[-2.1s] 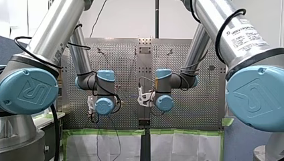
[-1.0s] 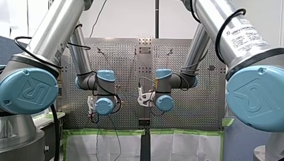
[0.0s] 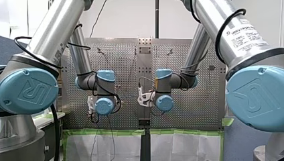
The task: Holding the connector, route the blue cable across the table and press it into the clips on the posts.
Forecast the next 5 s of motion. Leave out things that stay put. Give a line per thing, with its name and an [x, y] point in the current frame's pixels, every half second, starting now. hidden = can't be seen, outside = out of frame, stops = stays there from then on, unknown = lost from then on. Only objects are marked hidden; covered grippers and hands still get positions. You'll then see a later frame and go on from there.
thin blue cable: [109, 125] [110, 125] [107, 125] [107, 125] [107, 125] [108, 126] [109, 127] [107, 126] [104, 124] [101, 119] [99, 114]
robot's left gripper: [116, 97] [116, 97] [116, 97] [116, 97] [116, 98] [116, 101] [116, 101] [116, 101] [107, 101] [105, 91] [101, 77]
robot's right gripper: [152, 96] [152, 96] [152, 96] [152, 96] [152, 96] [151, 107] [151, 109] [151, 109] [148, 98] [142, 82] [138, 68]

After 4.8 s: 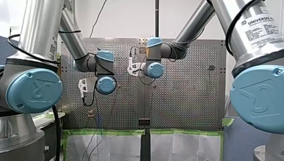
thin blue cable: [99, 116] [98, 111] [97, 107] [95, 103] [97, 103] [97, 102] [95, 102] stops
robot's left gripper: [103, 82] [100, 69] [94, 62] [93, 55] [95, 53] [91, 51] [91, 50] [90, 50] [91, 50] [93, 54] [92, 55]
robot's right gripper: [140, 70] [137, 69] [131, 64] [128, 57] [127, 49] [122, 51] [124, 44] [122, 46] [123, 49] [126, 52] [126, 60]

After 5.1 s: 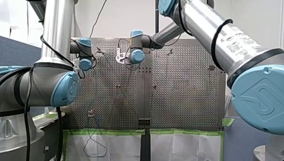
robot's left gripper: [91, 56] [92, 59] [91, 60] [91, 58] [97, 50] [104, 49] [112, 50] [114, 53] [112, 58] [111, 58] [110, 60]
robot's right gripper: [127, 62] [132, 64] [132, 65] [133, 66] [135, 66] [136, 66] stops

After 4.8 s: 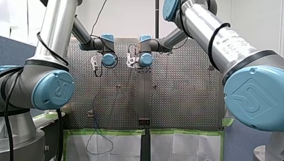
thin blue cable: [99, 104] [97, 105] [99, 100] [102, 95] [103, 93] stops
robot's left gripper: [111, 59] [109, 61] [108, 67] [105, 79] [106, 87] [111, 84] [111, 88] [110, 86] [107, 84] [108, 86] [107, 88]
robot's right gripper: [138, 66] [137, 67] [135, 73] [132, 77] [132, 82] [134, 84] [136, 84] [138, 84] [141, 83] stops

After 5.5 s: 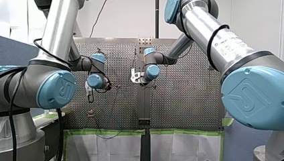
robot's left gripper: [110, 85] [114, 81] [122, 82] [132, 87] [129, 87] [128, 84] [129, 88] [129, 88] [128, 86] [128, 78] [129, 68]
robot's right gripper: [141, 83] [143, 83] [145, 82] [146, 82] [146, 80] [147, 80] [146, 80] [146, 80] [145, 78] [147, 68] [147, 55]

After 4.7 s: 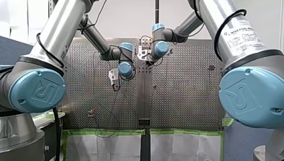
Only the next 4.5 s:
thin blue cable: [108, 89] [109, 88] [110, 85] [110, 84] [111, 84] [112, 84] stops
robot's left gripper: [129, 74] [128, 63] [126, 50] [126, 47] [126, 50] [128, 54] [129, 56] [129, 59] [131, 57] [129, 53]
robot's right gripper: [147, 63] [147, 49] [148, 45] [149, 49] [151, 49] [155, 50] [157, 52] [158, 53] [158, 56] [162, 61]

